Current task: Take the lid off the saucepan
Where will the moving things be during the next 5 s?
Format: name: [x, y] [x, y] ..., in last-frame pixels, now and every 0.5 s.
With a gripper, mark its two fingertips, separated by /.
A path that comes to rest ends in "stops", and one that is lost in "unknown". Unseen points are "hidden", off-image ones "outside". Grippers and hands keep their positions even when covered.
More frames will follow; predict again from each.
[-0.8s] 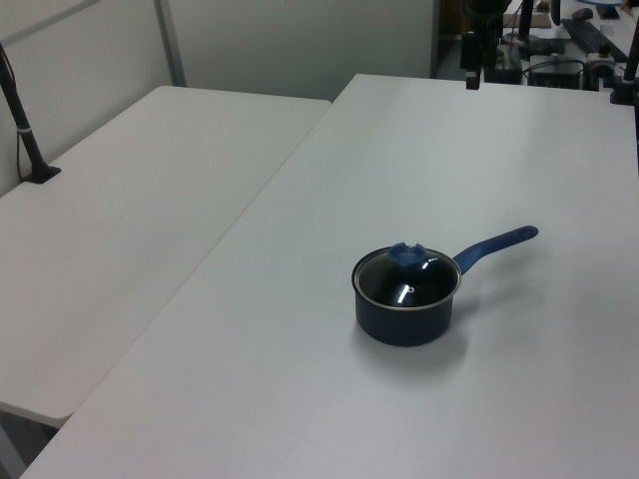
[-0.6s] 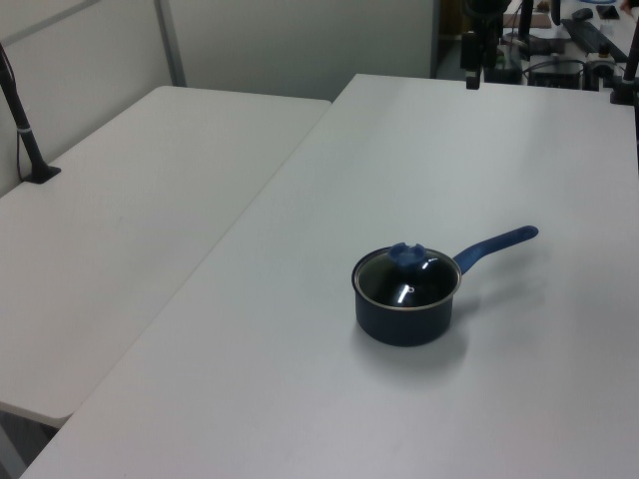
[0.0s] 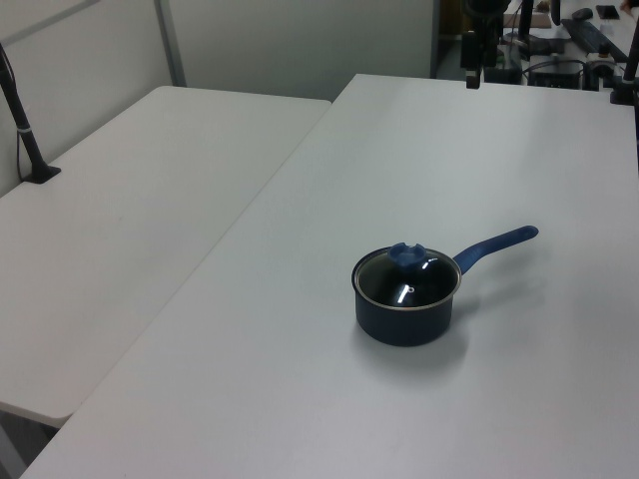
glass lid with blue knob: [408, 275] [408, 275] [408, 275] [408, 275] [408, 275] [408, 276] [405, 272] [400, 243] [408, 192] [432, 206] [439, 217]
gripper: [489, 68]/[473, 89] [485, 72]/[471, 93] [470, 104]/[463, 128] [441, 168]/[441, 195] [421, 227]/[417, 257] [410, 247]/[404, 274] [409, 252]/[404, 272] [402, 225]/[397, 244] [411, 168]/[406, 183] [438, 183]/[435, 199] [443, 198]/[440, 215]

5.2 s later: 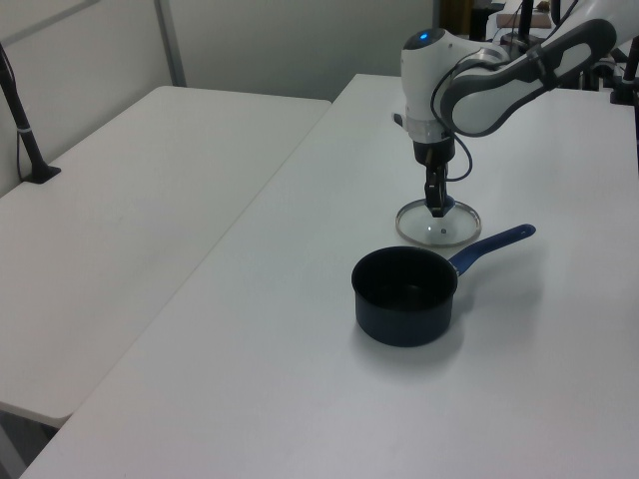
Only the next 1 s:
gripper: [442, 201]/[439, 218] [442, 179]/[434, 206] [469, 103]/[456, 126]

